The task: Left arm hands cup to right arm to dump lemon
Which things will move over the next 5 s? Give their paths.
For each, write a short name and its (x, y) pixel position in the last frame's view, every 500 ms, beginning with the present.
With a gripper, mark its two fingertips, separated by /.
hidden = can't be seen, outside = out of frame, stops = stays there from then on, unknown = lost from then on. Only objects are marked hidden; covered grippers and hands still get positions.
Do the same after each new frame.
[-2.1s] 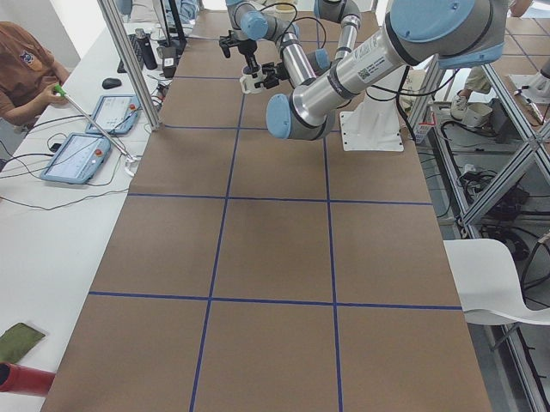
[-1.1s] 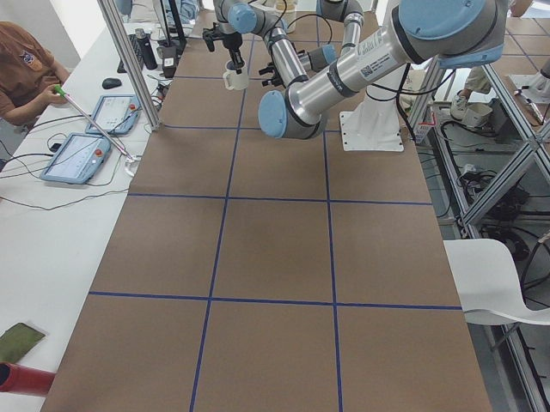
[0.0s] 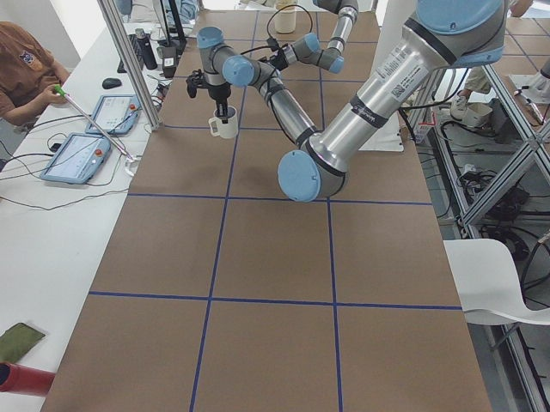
white mug: (225, 123) (232, 159) (242, 188) (256, 214) (260, 222) (262, 226) (264, 229) stops
robot's left gripper: (226, 121)/(226, 121) (228, 160)/(228, 159) (243, 195)/(244, 194) (255, 218)/(255, 217) (260, 227)/(260, 226) (261, 232)/(261, 231) (263, 231)/(263, 228) (256, 232)/(260, 214) (239, 242)/(246, 217) (237, 252)/(243, 226) (236, 263)/(241, 237)
robot's right gripper: (254, 84)/(250, 74) (240, 76)/(236, 67) (237, 65)/(234, 58) (242, 44)/(239, 38) (257, 34)/(254, 27) (265, 33)/(261, 25) (265, 33)/(261, 26) (266, 33)/(261, 25) (268, 27)/(265, 19) (272, 16)/(269, 8) (273, 14)/(271, 6)

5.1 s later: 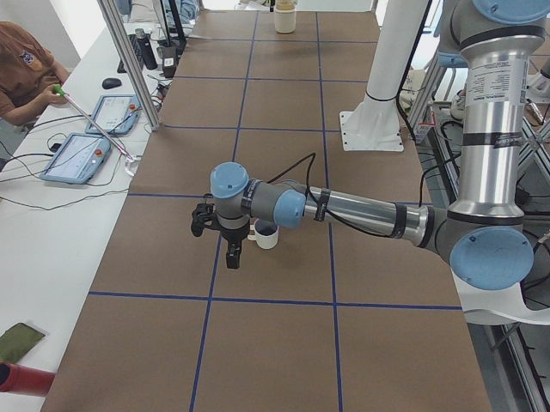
robot's left gripper: (236, 265)/(241, 239) (235, 272)/(239, 245) (233, 264)/(238, 237) (233, 261)/(238, 234) (231, 272)/(237, 244) stops

